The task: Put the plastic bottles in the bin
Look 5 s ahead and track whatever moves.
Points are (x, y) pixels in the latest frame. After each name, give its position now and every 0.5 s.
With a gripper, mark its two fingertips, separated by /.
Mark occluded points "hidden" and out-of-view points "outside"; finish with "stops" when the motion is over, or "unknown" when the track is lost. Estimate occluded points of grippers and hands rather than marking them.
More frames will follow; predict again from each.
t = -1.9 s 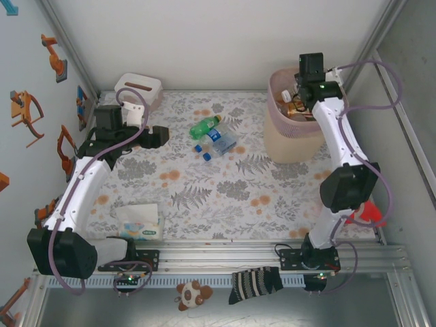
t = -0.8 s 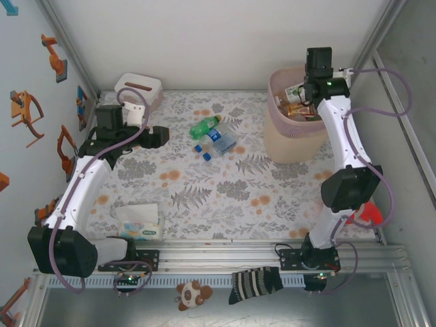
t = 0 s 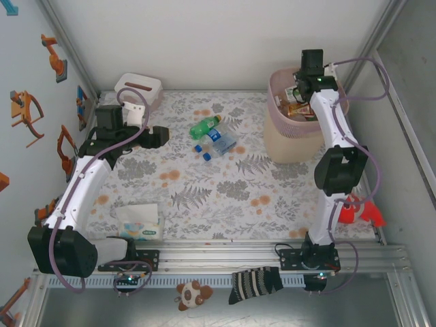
pale blue water bottle: (221, 146) (221, 146) (221, 146) (221, 146) (221, 146) (221, 146) (221, 146) (228, 131) (237, 129) (246, 127) (245, 126)
robot's left gripper: (149, 128)/(167, 132) (150, 129)/(169, 132) (166, 129)/(183, 131) (196, 139)/(209, 144) (205, 151)/(215, 157) (205, 157)/(212, 162) (206, 158)/(211, 162) (213, 147)/(218, 151) (224, 140)/(228, 145) (230, 147)/(233, 152) (228, 145)/(232, 151)
robot's right gripper: (304, 80)/(305, 82) (306, 83)/(307, 85) (311, 64)/(312, 66) (316, 88)/(319, 90) (320, 96)/(324, 98) (319, 97)/(322, 100) (317, 100)/(320, 103) (291, 102)/(298, 106) (270, 104)/(280, 111) (260, 109)/(269, 118) (262, 110)/(273, 118)

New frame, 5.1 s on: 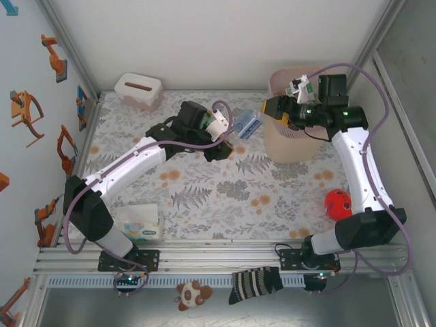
pale blue water bottle: (245, 126) (248, 128) (254, 126) (289, 90) (294, 84) (283, 92) (282, 97) (281, 100) stops
robot's left gripper: (228, 145)/(232, 151) (232, 148)/(235, 154) (230, 141)/(237, 154) (225, 134)/(233, 149) (224, 135)/(233, 150) (223, 136)/(232, 150) (222, 135)/(231, 150) (222, 136)/(231, 150) (222, 135)/(231, 150) (221, 137)/(230, 151) (219, 138)/(229, 151)
robot's right gripper: (261, 110)/(272, 117) (251, 114)/(259, 120) (256, 112)/(264, 117) (300, 73)/(312, 77) (296, 69)/(307, 74) (279, 80)/(291, 83) (276, 97)/(288, 98) (275, 96)/(290, 97) (285, 85)/(290, 85) (276, 91)/(278, 91) (280, 92)/(283, 92)

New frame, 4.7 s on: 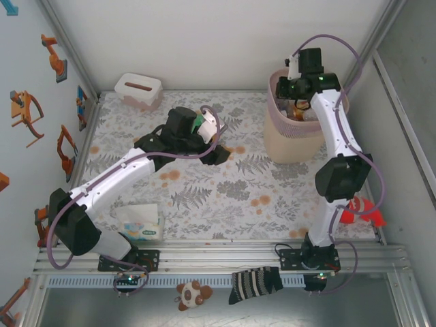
robot's left gripper: (220, 138)/(229, 152) (219, 137)/(229, 150) (221, 137)/(230, 150) (221, 137)/(230, 151) (221, 137)/(230, 151) (220, 137)/(230, 150) (208, 127)/(220, 136) (196, 137)/(208, 145) (193, 144)/(202, 151) (193, 148)/(202, 154) (197, 147)/(202, 151)
robot's right gripper: (278, 91)/(280, 91) (287, 91)/(292, 92) (304, 112)/(307, 112) (305, 115)/(307, 115) (310, 119)/(312, 119) (311, 109)/(314, 109) (321, 98)/(324, 99) (319, 102)/(322, 103) stops

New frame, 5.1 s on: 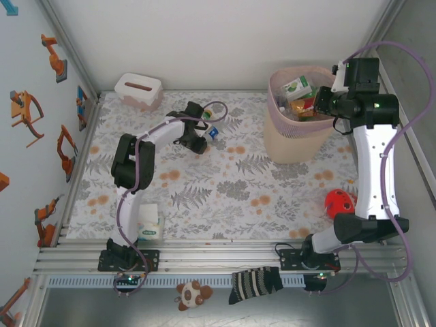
Pepsi bottle: (211, 134) (213, 132) (227, 110) (243, 112) (245, 111) (244, 111) (244, 111) (245, 112) (263, 101) (294, 83) (293, 80)
robot's left gripper: (197, 147)/(202, 151) (202, 146)/(206, 149) (218, 130)/(221, 133) (237, 134)/(238, 138) (238, 135)/(239, 139) (238, 135)/(239, 139) (238, 134)/(239, 139) (240, 137)/(240, 141) (233, 129)/(236, 137) (219, 118)/(223, 126) (219, 119)/(223, 126)
robot's right gripper: (318, 101)/(320, 101) (309, 101)/(313, 102) (286, 95)/(297, 99) (267, 92)/(279, 95) (255, 92)/(266, 94) (249, 90)/(262, 92) (249, 90)/(261, 90) (241, 95)/(250, 95) (247, 93)/(256, 93) (294, 63)/(309, 66) (299, 50)/(315, 53)

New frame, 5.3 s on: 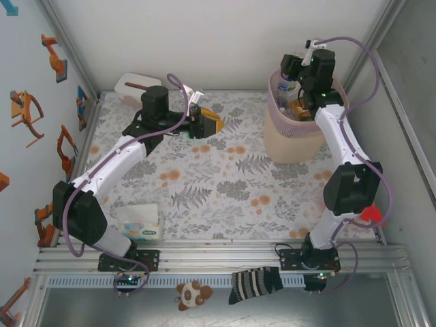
Pepsi bottle: (289, 79) (289, 80) (288, 82) (289, 82) (288, 82) (289, 87) (289, 89) (288, 89) (280, 91) stops
robot's left gripper: (219, 119)/(223, 127) (219, 120)/(223, 127) (219, 121)/(223, 128) (221, 122)/(224, 129) (220, 122)/(224, 130) (220, 123)/(224, 130) (220, 123)/(224, 130) (217, 122)/(224, 128) (208, 115)/(219, 120) (195, 120)/(210, 128) (189, 127)/(204, 136)
robot's right gripper: (288, 57)/(301, 60) (284, 63)/(297, 66) (280, 70)/(293, 72) (282, 78)/(302, 81) (299, 57)/(307, 58) (298, 70)/(303, 70) (302, 73)/(308, 73) (311, 73)/(318, 74) (314, 75)/(321, 76) (315, 83)/(323, 85) (315, 86)/(322, 87)

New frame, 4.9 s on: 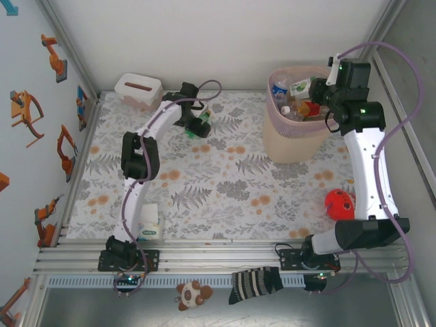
green soda bottle: (198, 124) (200, 123) (206, 112) (216, 99) (234, 96) (238, 96) (241, 98) (260, 96) (280, 92) (299, 87) (304, 88)
robot's left gripper: (189, 126)/(205, 135) (190, 131)/(200, 137) (195, 129)/(205, 134) (210, 112)/(218, 119) (228, 110)/(232, 120) (233, 112)/(235, 122) (233, 113)/(235, 123) (215, 103)/(220, 116) (214, 103)/(219, 117) (213, 106)/(218, 119) (213, 108)/(218, 121)
robot's right gripper: (315, 85)/(322, 87) (315, 86)/(322, 88) (310, 88)/(317, 89) (290, 89)/(298, 91) (267, 89)/(278, 91) (250, 78)/(257, 81) (245, 77)/(249, 79) (280, 69)/(286, 72) (326, 58)/(332, 62) (315, 68)/(321, 72) (315, 71)/(321, 75)

